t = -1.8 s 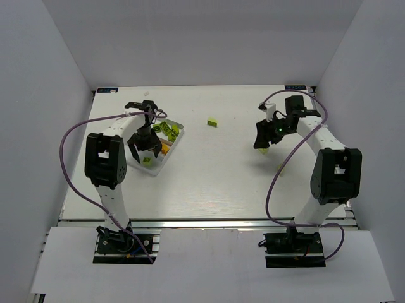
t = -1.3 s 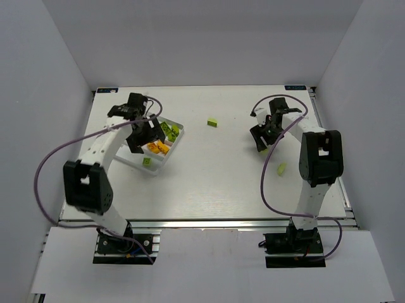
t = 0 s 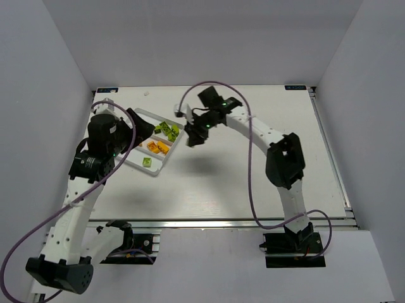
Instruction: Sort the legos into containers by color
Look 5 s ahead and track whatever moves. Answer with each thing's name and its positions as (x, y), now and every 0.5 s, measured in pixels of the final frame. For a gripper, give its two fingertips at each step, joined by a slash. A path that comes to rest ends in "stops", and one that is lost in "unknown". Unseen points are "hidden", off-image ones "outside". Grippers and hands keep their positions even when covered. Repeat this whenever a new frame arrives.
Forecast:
square lime green lego: hidden (147, 160) (153, 163) (157, 163) stops
sloped lime green lego: hidden (212, 122) (212, 122) (212, 122) (212, 122) (212, 122) (210, 123) (189, 125) (151, 148) (140, 159) hidden
robot's left gripper: (136, 137)/(152, 126) (125, 150)/(140, 136) (124, 153)/(140, 140) (139, 142)/(145, 138) (173, 138)/(181, 131) (167, 136)/(178, 127) (157, 150)/(167, 140) (149, 149)/(160, 138) (141, 147)/(152, 137) (138, 151)/(150, 140) (149, 146)/(155, 142)
robot's right gripper: (189, 145)/(189, 139) (152, 157)/(153, 152) (145, 165)/(147, 157) (158, 145)/(159, 144) (221, 124)/(232, 115) (212, 130)/(220, 119) (210, 123)/(213, 117) (194, 127)/(195, 123) (143, 145)/(144, 142) (134, 156)/(137, 149) (159, 132)/(159, 132)

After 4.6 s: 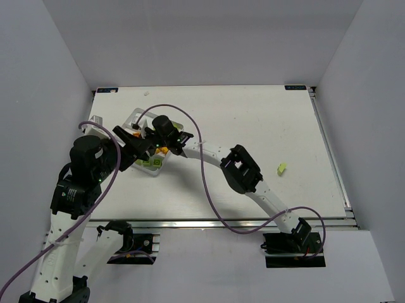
pale lime oblong lego: (282, 169) hidden (282, 169) (282, 169) (280, 167) (262, 157) (192, 133) hidden hidden hidden hidden
robot's left gripper: (138, 151)/(150, 141) (155, 146)/(156, 146) (165, 153)/(173, 148) (167, 152)/(175, 148) (165, 153)/(173, 148) (162, 153)/(171, 148) (152, 145)/(161, 139) (143, 151)/(152, 144) (140, 157)/(150, 150) (139, 158)/(149, 150) (139, 154)/(152, 145)
robot's right gripper: (133, 157)/(137, 147) (182, 116)/(182, 116) (254, 141)/(268, 134) (274, 170)/(288, 170) (278, 166)/(288, 167) (267, 151)/(271, 152) (178, 131)/(180, 129) (137, 145)/(139, 142) (130, 145)/(132, 143) (134, 152)/(139, 145) (172, 114)/(183, 103)

